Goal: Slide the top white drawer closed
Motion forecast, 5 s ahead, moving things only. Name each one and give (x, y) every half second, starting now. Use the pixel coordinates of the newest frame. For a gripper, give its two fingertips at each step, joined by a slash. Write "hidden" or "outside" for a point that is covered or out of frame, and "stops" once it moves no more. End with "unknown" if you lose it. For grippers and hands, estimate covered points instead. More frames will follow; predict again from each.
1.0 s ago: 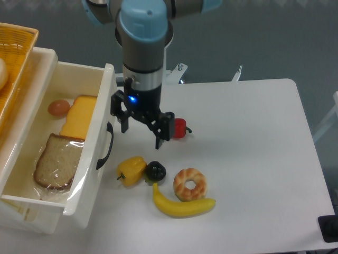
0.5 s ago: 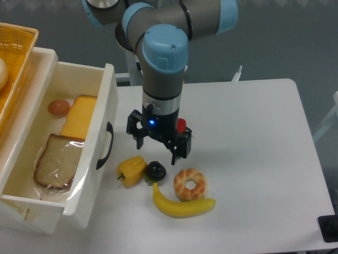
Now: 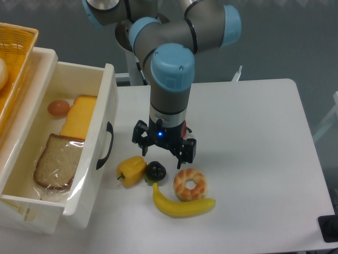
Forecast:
white drawer with black handle: (66, 145) (66, 145) (66, 145) (66, 145) (65, 145) (64, 144) (55, 143) (46, 142) (33, 141) (23, 139) (20, 139)
gripper: (179, 166)/(146, 154) (174, 162)/(144, 152) (172, 164)/(141, 158) (160, 167)/(130, 161) (152, 169)/(122, 163) (146, 169)/(117, 162) (142, 168)/(113, 161) (131, 166)/(101, 158) (119, 166)/(89, 155) (107, 165)/(77, 153) (105, 165)/(75, 153)

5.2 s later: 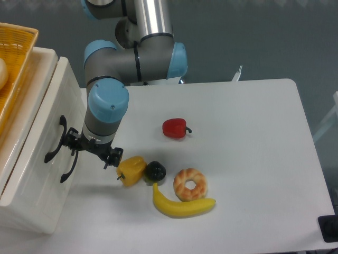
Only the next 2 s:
gripper: (105, 165)/(75, 153) (104, 165)/(75, 153) (104, 165)/(74, 153) (118, 171)/(88, 158) (155, 178)/(126, 161)

